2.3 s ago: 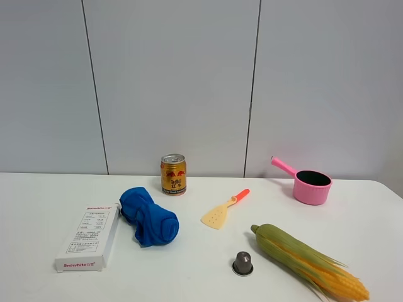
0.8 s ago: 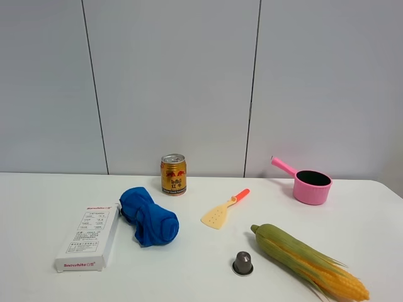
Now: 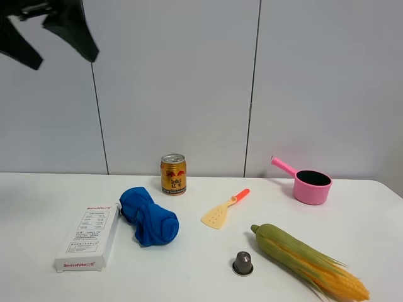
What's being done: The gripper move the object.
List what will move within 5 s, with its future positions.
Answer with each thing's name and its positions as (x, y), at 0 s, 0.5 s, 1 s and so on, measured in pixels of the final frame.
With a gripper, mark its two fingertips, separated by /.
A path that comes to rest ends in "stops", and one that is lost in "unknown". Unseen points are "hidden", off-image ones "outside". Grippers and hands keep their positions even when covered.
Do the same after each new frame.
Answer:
yellow spatula with orange handle: (224, 208) (224, 208) (224, 208) (224, 208) (224, 208) (224, 208) (224, 201) (225, 183) (238, 168) (277, 154) (299, 143)
black robot gripper: (37, 69)/(93, 61) (101, 102)/(152, 100) (165, 135)/(211, 138) (197, 159)/(240, 167) (204, 186)/(243, 200) (203, 200)/(240, 218) (212, 198)/(235, 210) (227, 184)/(233, 188) (240, 169)/(245, 173) (281, 157)/(287, 160) (303, 147)/(308, 151)

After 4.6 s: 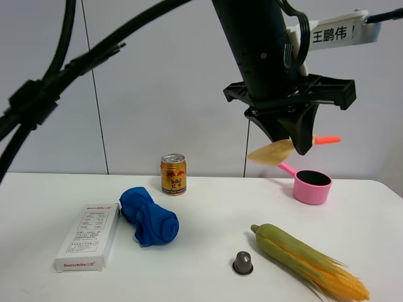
yellow spatula with orange handle: (292, 148) (288, 156) (236, 209) (201, 232) (166, 255) (164, 262) (164, 265) (160, 267) stops
black robot gripper: (297, 150)/(303, 154) (292, 160)/(296, 164) (238, 215)/(241, 219) (201, 235)/(206, 240) (165, 254)/(171, 260) (162, 261)/(168, 268) (161, 265)/(167, 273) (149, 256)/(170, 278) (137, 196)/(168, 224) (17, 151)/(51, 180) outside

